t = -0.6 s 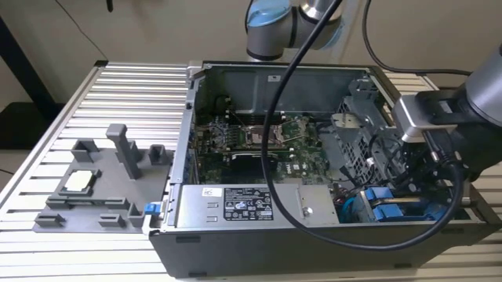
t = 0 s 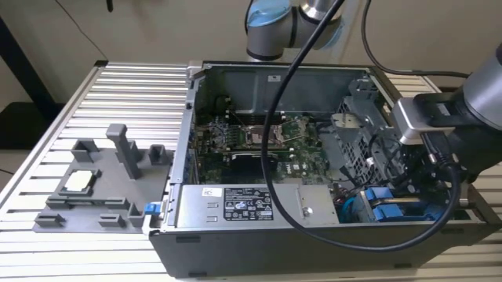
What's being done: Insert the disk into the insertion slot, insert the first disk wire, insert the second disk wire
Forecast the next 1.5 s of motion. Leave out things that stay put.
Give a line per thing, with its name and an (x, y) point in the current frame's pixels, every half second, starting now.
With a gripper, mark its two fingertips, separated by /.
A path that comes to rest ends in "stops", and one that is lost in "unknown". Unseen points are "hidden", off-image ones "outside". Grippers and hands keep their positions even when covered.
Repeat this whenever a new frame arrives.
gripper: (401, 184)/(403, 188) (400, 181)/(404, 190) (404, 176)/(407, 184) (408, 170)/(412, 179)

